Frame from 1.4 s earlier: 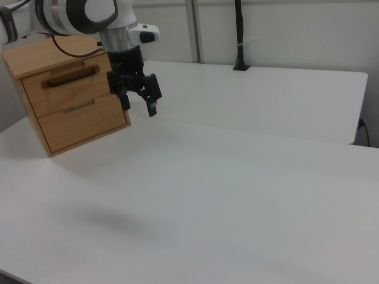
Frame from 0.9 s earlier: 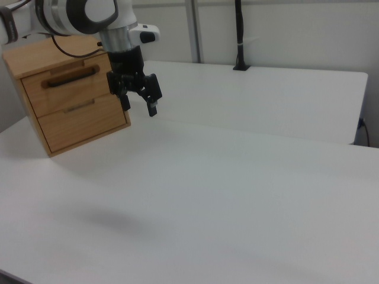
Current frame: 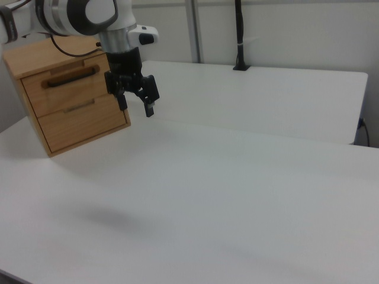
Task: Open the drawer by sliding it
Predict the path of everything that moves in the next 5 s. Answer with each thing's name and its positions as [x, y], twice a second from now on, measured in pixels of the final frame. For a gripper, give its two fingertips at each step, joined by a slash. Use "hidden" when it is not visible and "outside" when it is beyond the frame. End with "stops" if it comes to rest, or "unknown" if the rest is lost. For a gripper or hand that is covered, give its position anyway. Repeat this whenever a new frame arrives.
wooden drawer with black handle: [70, 86] [70, 86] [70, 86] [70, 86] [70, 86] [70, 86] [70, 86] [71, 86] [71, 86] [77, 88] [89, 92]
gripper: [150, 116]/[126, 110] [133, 114]/[111, 104] [110, 102]/[94, 87] [98, 97]/[84, 79] [84, 94]/[73, 78] [81, 84]/[73, 71] [79, 90]/[72, 79] [73, 85]/[72, 82] [74, 85]/[72, 81] [81, 86]/[79, 83] [99, 91]/[97, 88]

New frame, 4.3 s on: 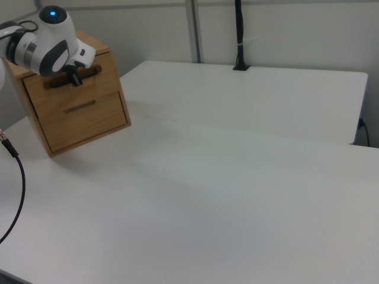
wooden drawer with black handle: [72, 86] [86, 91] [90, 95] [91, 98] [93, 102] stops
gripper: [76, 85]/[74, 82] [96, 89]/[94, 86] [104, 96]/[102, 93] [108, 103]/[106, 100] [110, 97]/[104, 87] [120, 99]/[101, 79] [149, 114]/[124, 108] [158, 115]/[132, 110] stops

